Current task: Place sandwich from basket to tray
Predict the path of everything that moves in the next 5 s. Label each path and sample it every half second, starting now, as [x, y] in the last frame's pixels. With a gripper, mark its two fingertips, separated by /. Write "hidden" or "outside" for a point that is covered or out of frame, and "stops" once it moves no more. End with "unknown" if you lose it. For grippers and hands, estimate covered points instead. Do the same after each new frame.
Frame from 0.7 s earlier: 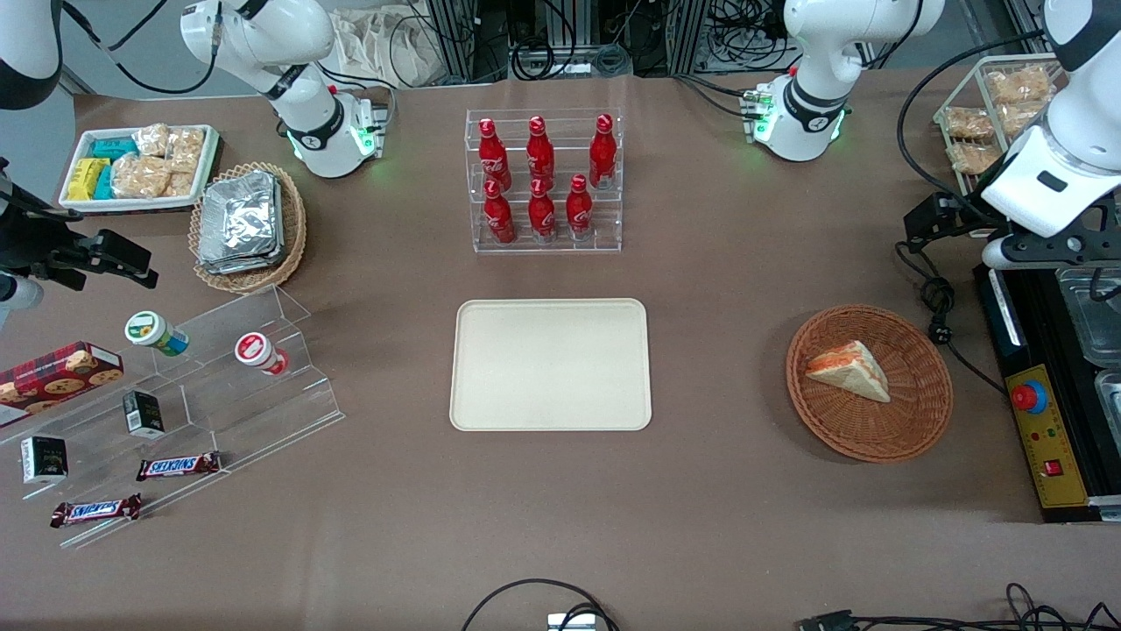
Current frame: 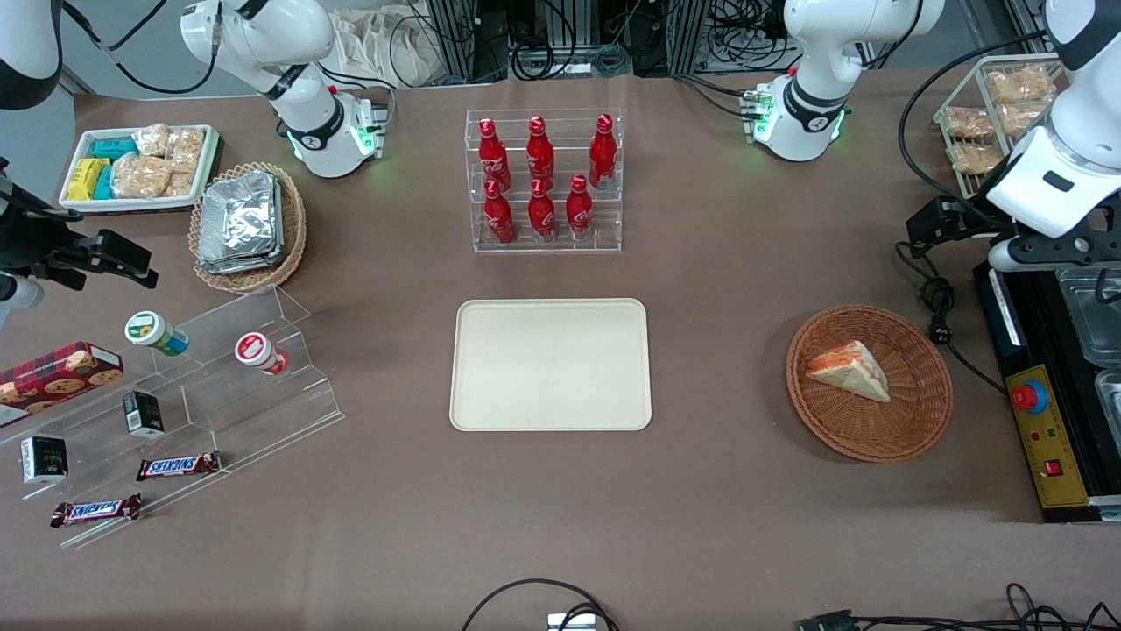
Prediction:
triangular sandwich: [849, 372] [849, 372] [849, 372] [849, 372] [849, 372] [849, 373] [848, 376] [860, 378] [869, 370] [813, 352] [716, 350]
gripper: [916, 253]/[990, 249] [913, 300]/[965, 265] [902, 352]/[939, 308] [869, 391]/[895, 349] [849, 386]/[869, 345] [842, 390]/[860, 350] [844, 378]/[851, 363] [851, 368]/[856, 361] [888, 355]/[897, 352] [812, 322]/[823, 322] [712, 319]/[723, 320]

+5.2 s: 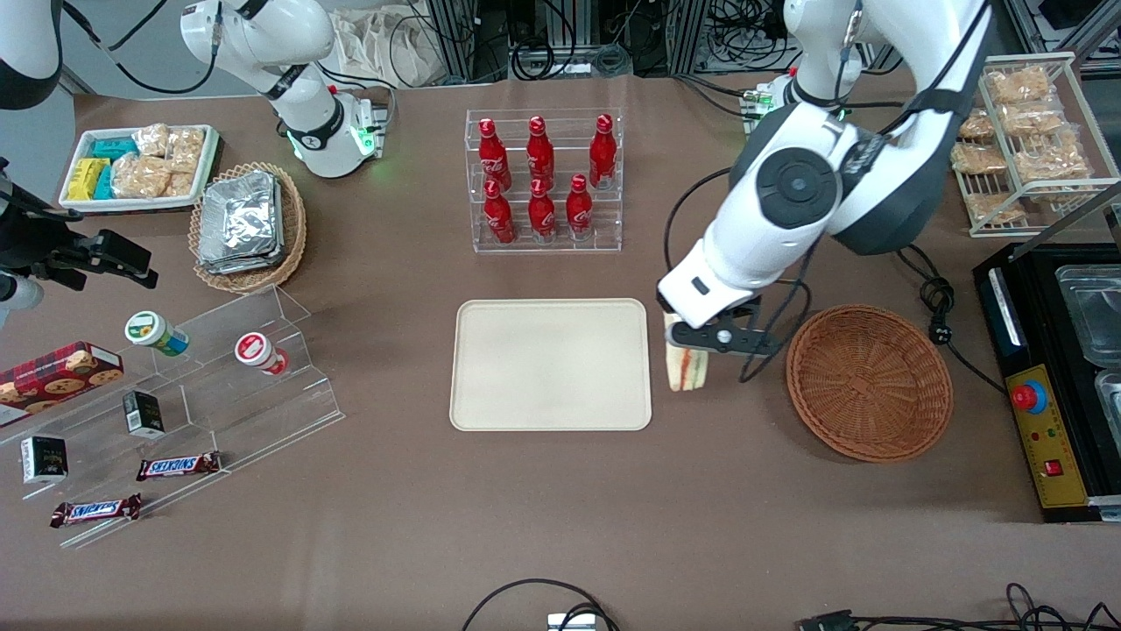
triangular sandwich: [687, 352] [645, 368] [622, 374] stops
gripper: [683, 318]/[694, 319] [646, 339]/[655, 340] [619, 349]/[627, 350] [615, 355]/[623, 356] [607, 357]/[631, 360] [595, 357]/[642, 362] [593, 358]/[641, 364] [621, 372]/[675, 372] [776, 359]/[838, 355] [879, 286]/[947, 280] [895, 274]/[965, 268]

